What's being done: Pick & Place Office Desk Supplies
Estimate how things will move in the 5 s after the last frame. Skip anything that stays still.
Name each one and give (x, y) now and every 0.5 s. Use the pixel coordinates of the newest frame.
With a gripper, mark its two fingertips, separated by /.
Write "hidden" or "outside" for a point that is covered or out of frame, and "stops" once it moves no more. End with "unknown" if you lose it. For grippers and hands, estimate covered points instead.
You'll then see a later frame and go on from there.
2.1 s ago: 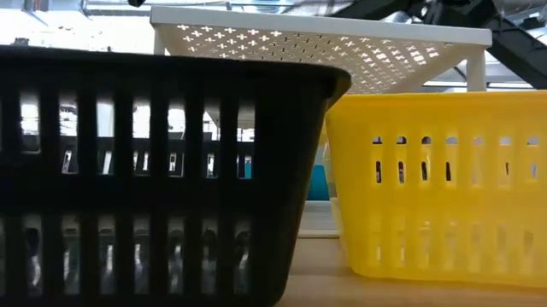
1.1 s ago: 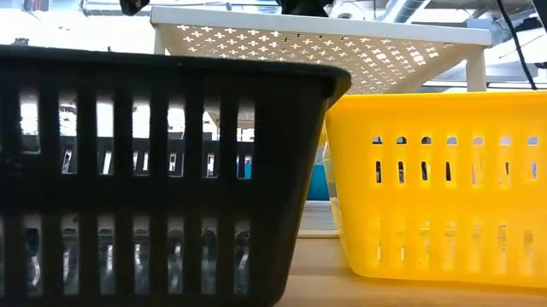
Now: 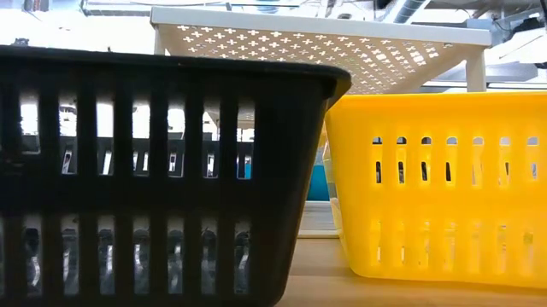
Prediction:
white perforated shelf: (318, 124) (317, 127) (316, 130) (312, 133) (308, 136) stops
robot's left gripper: outside outside (203, 27)/(203, 27) (217, 60)/(217, 60) (217, 31)/(217, 31) outside outside outside outside outside outside
robot's right gripper: (380, 4)/(380, 4) outside outside outside outside outside outside outside outside outside outside

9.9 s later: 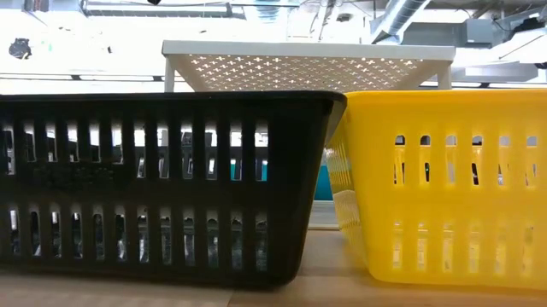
purple coiled cord: hidden hidden hidden hidden hidden (521, 104) (516, 173) (510, 242) stops
robot's right gripper: outside outside (456, 21)/(456, 21) outside (536, 13)/(536, 13) outside outside outside (530, 174)/outside (534, 199)/outside outside

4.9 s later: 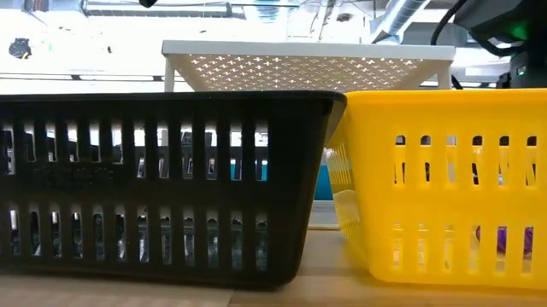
blue coiled cord: hidden hidden hidden (517, 25) (500, 63) (511, 166) hidden hidden hidden hidden hidden
robot's right gripper: outside outside outside outside outside outside outside (306, 38)/(309, 45) (292, 100)/(293, 101) (288, 102)/(290, 103) (285, 98)/(287, 98)

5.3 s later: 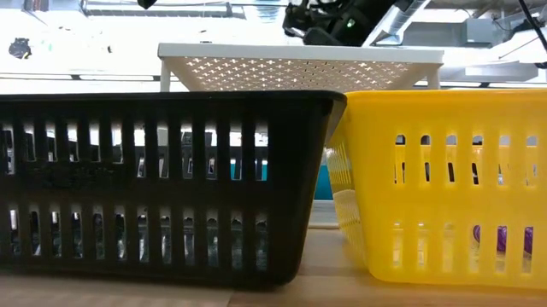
red coiled cord: hidden hidden hidden hidden (315, 3) hidden (493, 31) (502, 64) (506, 189) stops
robot's right gripper: (287, 112)/(289, 112) (286, 117)/(287, 118) (288, 107)/(288, 107) (299, 22)/(299, 22) outside outside outside outside outside outside outside

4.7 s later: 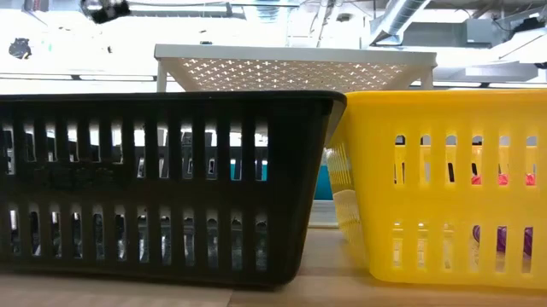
robot's left gripper: outside outside outside outside outside outside outside outside (19, 27)/(19, 27) outside outside

